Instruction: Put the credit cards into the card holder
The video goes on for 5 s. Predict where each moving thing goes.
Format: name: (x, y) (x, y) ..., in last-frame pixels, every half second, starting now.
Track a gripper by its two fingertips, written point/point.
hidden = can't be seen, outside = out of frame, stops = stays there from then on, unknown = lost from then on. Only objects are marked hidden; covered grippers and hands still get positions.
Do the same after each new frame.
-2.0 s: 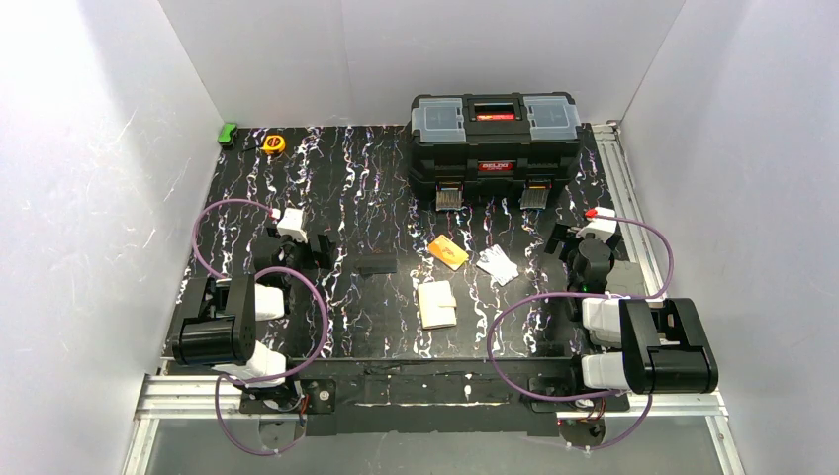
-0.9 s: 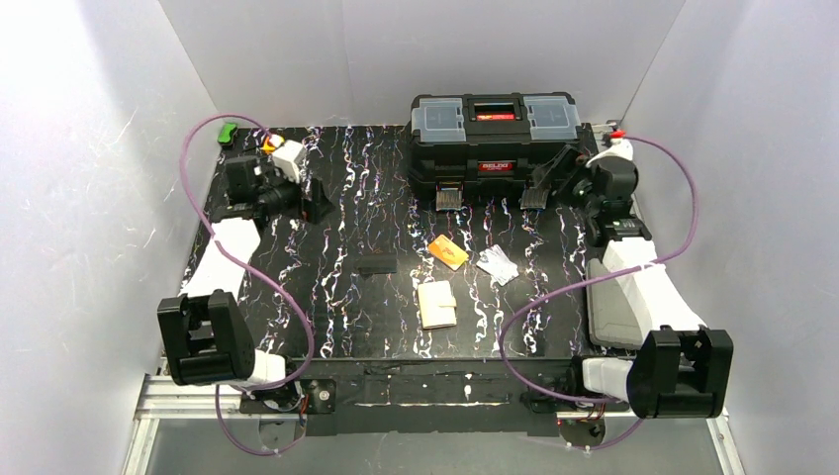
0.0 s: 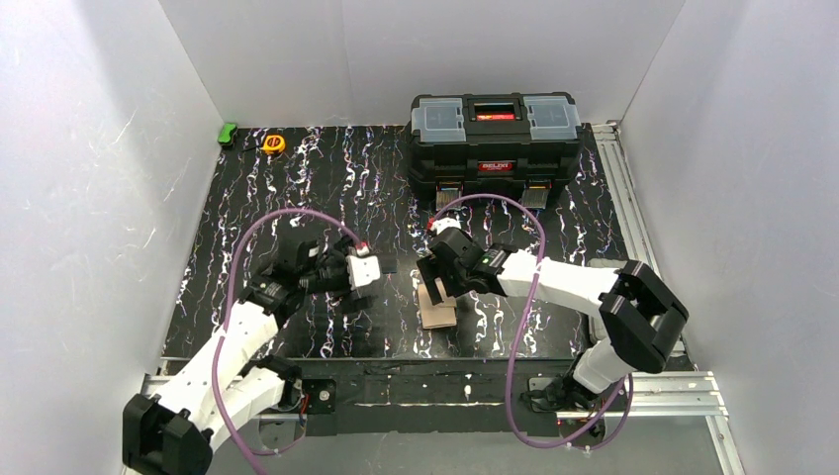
beige card holder: (437, 304) (437, 304) (431, 309) (427, 315) (427, 316) (426, 320) (427, 313) (427, 308) stops
left gripper: (379, 268)/(368, 298) (391, 269)/(377, 300) (400, 281)/(387, 308) (418, 284)/(402, 315) (417, 291)/(402, 316) (415, 296)/(401, 319) (414, 295)/(403, 316) (413, 292)/(404, 313) stops
right gripper: (419, 266)/(435, 304) (417, 271)/(431, 308) (430, 292)/(438, 304) (431, 302)/(450, 310) (431, 302)/(449, 308) (429, 304)/(446, 306) (428, 290)/(443, 293) (423, 283)/(438, 294) (414, 279)/(432, 306) (410, 286)/(428, 314) (408, 299)/(425, 320)

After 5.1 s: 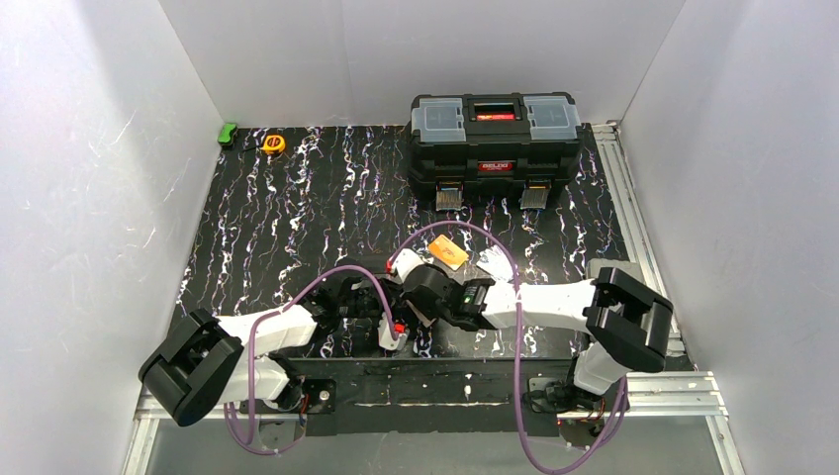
beige card holder: (426, 303) (426, 302) (426, 300) (422, 310) (419, 319) (419, 318) (419, 316) (419, 314) (419, 318) (428, 317) (428, 323)
left gripper: (410, 290)/(406, 310) (411, 290)/(407, 309) (412, 288)/(406, 306) (409, 295)/(401, 316) (408, 302)/(397, 324) (408, 297)/(398, 321) (408, 291)/(398, 316) (409, 284)/(398, 312) (406, 286)/(397, 313) (409, 277)/(407, 307) (403, 288)/(407, 317)
right gripper: (408, 300)/(425, 321) (410, 298)/(425, 317) (418, 291)/(432, 313) (432, 288)/(445, 313) (436, 285)/(450, 317) (430, 285)/(444, 316) (428, 286)/(442, 311) (426, 286)/(440, 307) (428, 294)/(442, 310) (433, 302)/(448, 314) (437, 304)/(451, 315)

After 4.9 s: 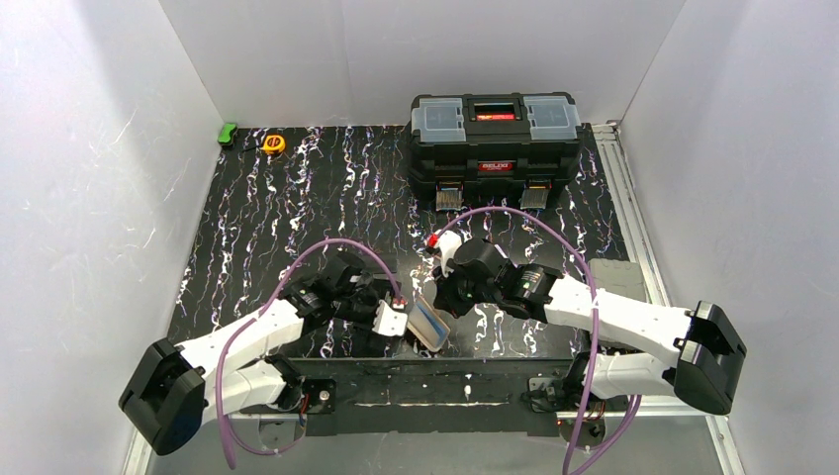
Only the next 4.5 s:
left gripper: (401, 285)/(406, 315) (419, 312)/(409, 330) (423, 318)/(412, 334) (424, 321)/(414, 337) (415, 327)/(410, 340) (404, 327)/(400, 341) (399, 321)/(396, 336) (399, 312)/(397, 328) (398, 302)/(397, 320) (397, 297)/(397, 315)
right gripper: (437, 304)/(451, 315) (437, 304)/(451, 315) (437, 304)/(451, 315) (437, 304)/(451, 315) (442, 298)/(455, 309) (450, 310)/(460, 319) (448, 310)/(458, 317) (438, 300)/(449, 307) (429, 291)/(440, 297) (423, 286)/(435, 291)

